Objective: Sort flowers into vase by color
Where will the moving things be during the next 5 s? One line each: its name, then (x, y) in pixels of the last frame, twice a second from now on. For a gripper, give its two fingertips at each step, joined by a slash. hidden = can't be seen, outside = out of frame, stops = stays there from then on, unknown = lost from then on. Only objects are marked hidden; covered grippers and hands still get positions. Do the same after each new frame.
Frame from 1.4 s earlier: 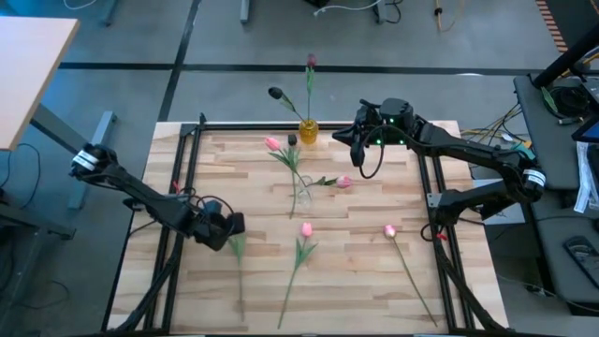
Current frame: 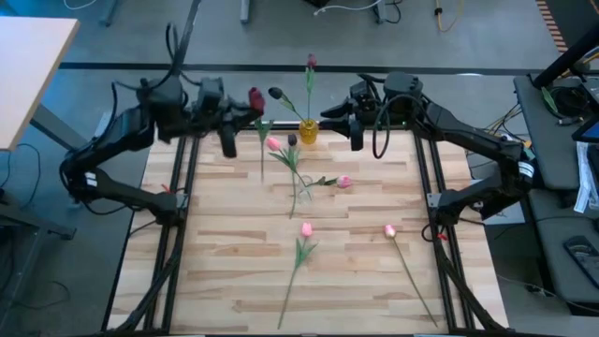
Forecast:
dark red tulip with leaves: (260, 127) (278, 115) (296, 102) (311, 90) (314, 80) (311, 76) (305, 81) (303, 86) (302, 96) (294, 103) (294, 105)
robot's left gripper: (264, 110)/(264, 110) (295, 85)/(295, 85) (311, 77)/(311, 77) (314, 78)/(315, 78) (303, 84)/(307, 91) (299, 93)/(304, 101) (278, 94)/(283, 100) (259, 91)/(264, 97) (259, 92)/(265, 98) (261, 97)/(266, 103) (267, 105)/(271, 111)
robot's right gripper: (320, 123)/(321, 116) (309, 116)/(311, 106) (307, 105)/(309, 94) (308, 95)/(309, 94) (315, 81)/(315, 81) (310, 79)/(310, 79) (302, 81)/(302, 80) (301, 84)/(301, 84) (302, 92)/(303, 90) (306, 98)/(308, 91) (325, 97)/(327, 92)

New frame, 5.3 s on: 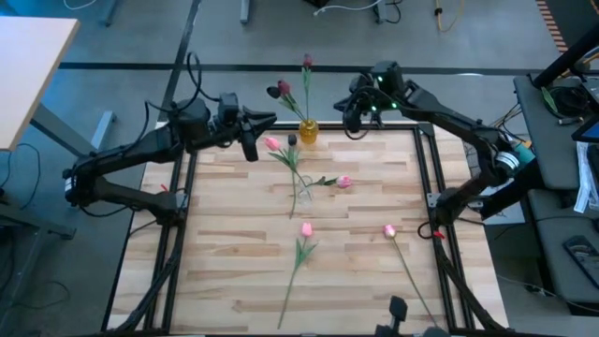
pink tulip with bare stem: (407, 268) (407, 268) (407, 268) (407, 268) (407, 268) (407, 268) (407, 268) (407, 268) (408, 268) (408, 268) (397, 261)
robot's left gripper: (275, 116)/(276, 118) (273, 121)/(273, 121) (277, 124)/(277, 124) (281, 130)/(281, 130) stops
robot's right gripper: (333, 106)/(334, 106) (349, 135)/(349, 135) (363, 154)/(363, 154) (367, 165)/(367, 165) (376, 187)/(376, 187) (392, 206)/(392, 206) (399, 230)/(403, 227) (402, 251)/(408, 247) (400, 253)/(406, 250) (400, 252)/(403, 251) (386, 246)/(386, 246)

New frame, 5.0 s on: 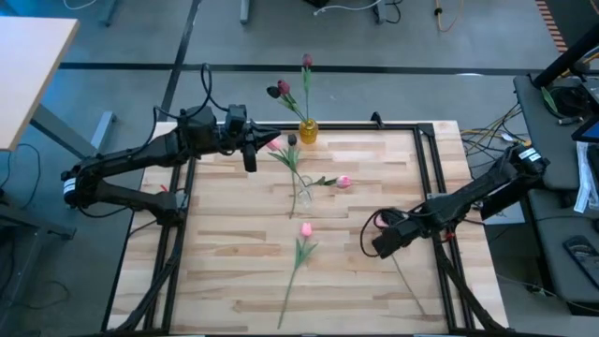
pink tulip with bare stem: (397, 261) (378, 193) (358, 124) (321, 133) (318, 129) (313, 140) (308, 151) (303, 156) stops
robot's left gripper: (280, 133)/(280, 133) (275, 129)/(275, 129) (273, 127)/(273, 127) (273, 127)/(273, 127) (273, 127)/(273, 127) (272, 126)/(272, 126) (274, 127)/(274, 127) (274, 127)/(274, 127) (272, 129)/(272, 129) (263, 146)/(263, 146) (267, 163)/(267, 163)
robot's right gripper: (386, 246)/(386, 246) (363, 194)/(363, 194) (357, 119)/(358, 118) (321, 125)/(321, 124) (318, 121)/(318, 121) (307, 134)/(307, 134) (304, 143)/(306, 141) (306, 144)/(310, 138) (314, 141)/(317, 136) (347, 117)/(347, 117) (348, 115)/(348, 115)

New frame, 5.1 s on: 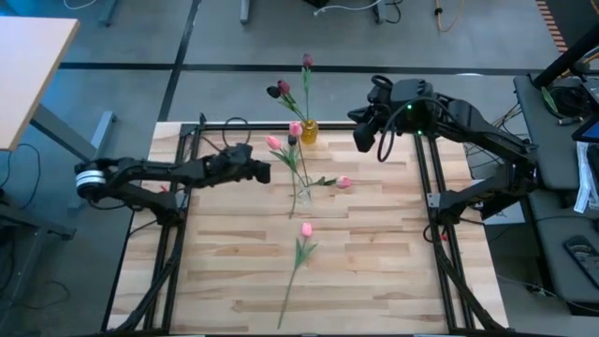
black tulip with leaves: (293, 169) (293, 169) (293, 169) (289, 169) (287, 169) (286, 169) (287, 169) (284, 169) (268, 164) (258, 155) (255, 143)
pink tulip with leaves: (287, 160) (287, 160) (291, 156) (290, 157) (290, 157) (290, 157) (293, 155) (294, 155) (278, 153) (253, 153) (245, 148)
robot's left gripper: (270, 165)/(270, 165) (284, 166)/(290, 168) (289, 169)/(296, 171) (287, 171)/(289, 171) (275, 165)/(275, 165) (280, 166)/(285, 168) (285, 168)/(292, 172) (286, 170)/(286, 170) (271, 164)/(271, 164) (256, 157)/(256, 157) (261, 150)/(261, 150)

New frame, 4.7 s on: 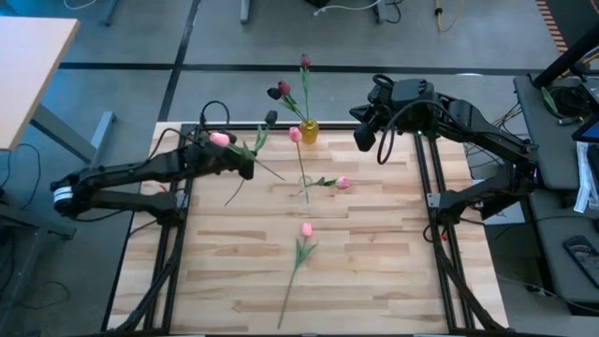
black tulip with leaves: (255, 151) (255, 137) (256, 123) (257, 115) (263, 110) (285, 100) (301, 102) (306, 102) (309, 101) (319, 88) (328, 76)
pink tulip with leaves: (242, 154) (247, 144) (252, 135) (256, 145) (262, 167) stops
robot's left gripper: (256, 154)/(256, 154) (263, 148)/(263, 148) (257, 135)/(257, 135) (247, 126)/(247, 126) (262, 120)/(262, 120) (280, 117)/(280, 117) (298, 116)/(298, 116) (302, 116)/(302, 117) (294, 114)/(294, 121) (278, 112)/(280, 121) (279, 121)/(280, 129)
robot's right gripper: (350, 112)/(350, 112) (346, 119)/(346, 119) (341, 119)/(342, 118) (328, 126)/(332, 118) (314, 125)/(317, 118) (301, 116)/(302, 106) (301, 117)/(301, 105) (301, 112)/(301, 108) (304, 108)/(304, 107) (320, 93)/(320, 93) (338, 75)/(338, 74)

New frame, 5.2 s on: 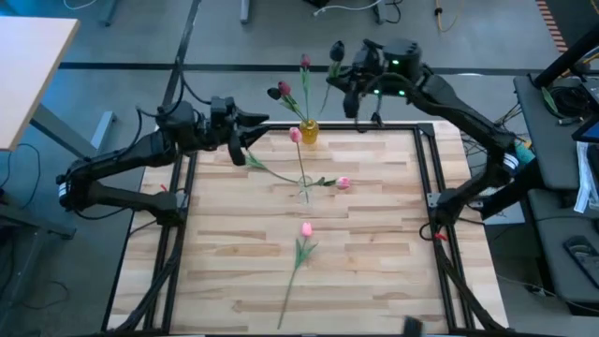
black tulip with leaves: (332, 71) (320, 80) (307, 88) (308, 88) (309, 88) (310, 91) (314, 102) (314, 104) (312, 107) (292, 115) (289, 118)
robot's left gripper: (269, 118)/(271, 126) (257, 120)/(261, 127) (258, 123)/(262, 129) (258, 123)/(261, 129) (258, 123)/(261, 129) (259, 124)/(262, 130) (259, 124)/(262, 130) (259, 124)/(262, 130) (259, 124)/(262, 130) (259, 126)/(262, 131) (264, 133)/(266, 135)
robot's right gripper: (328, 79)/(328, 79) (308, 90)/(308, 89) (306, 91)/(306, 91) (306, 93)/(306, 92) (307, 89)/(308, 89) (309, 96)/(309, 95) (313, 100)/(318, 95) (316, 99)/(323, 94) (324, 97)/(330, 92) (328, 107)/(330, 103) (321, 107)/(321, 107)

